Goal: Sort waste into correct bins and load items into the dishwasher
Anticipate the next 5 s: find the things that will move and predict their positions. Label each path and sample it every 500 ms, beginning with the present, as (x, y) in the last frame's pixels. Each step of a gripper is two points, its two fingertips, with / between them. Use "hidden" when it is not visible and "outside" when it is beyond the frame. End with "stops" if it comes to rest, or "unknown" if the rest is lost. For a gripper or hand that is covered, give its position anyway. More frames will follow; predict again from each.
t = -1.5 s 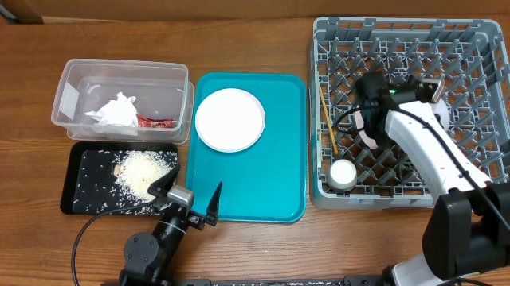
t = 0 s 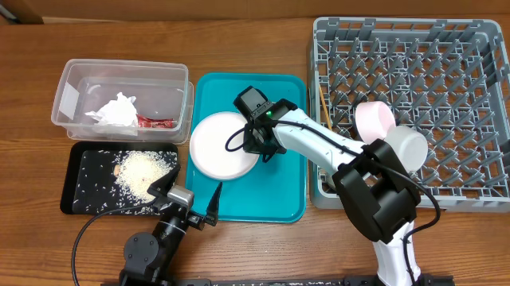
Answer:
pale pink plate: (224, 145) (273, 79) (418, 37) (442, 64) (426, 84) stops
robot's right gripper: (262, 146)/(262, 146) (329, 82)/(329, 82) (456, 63)/(456, 63) (468, 78)/(469, 78) (413, 72)/(440, 73) (267, 132)/(310, 117) (308, 138)/(352, 124) (388, 134)/(443, 125) (381, 165)/(427, 163) (370, 161)/(411, 159) (368, 161)/(410, 159)

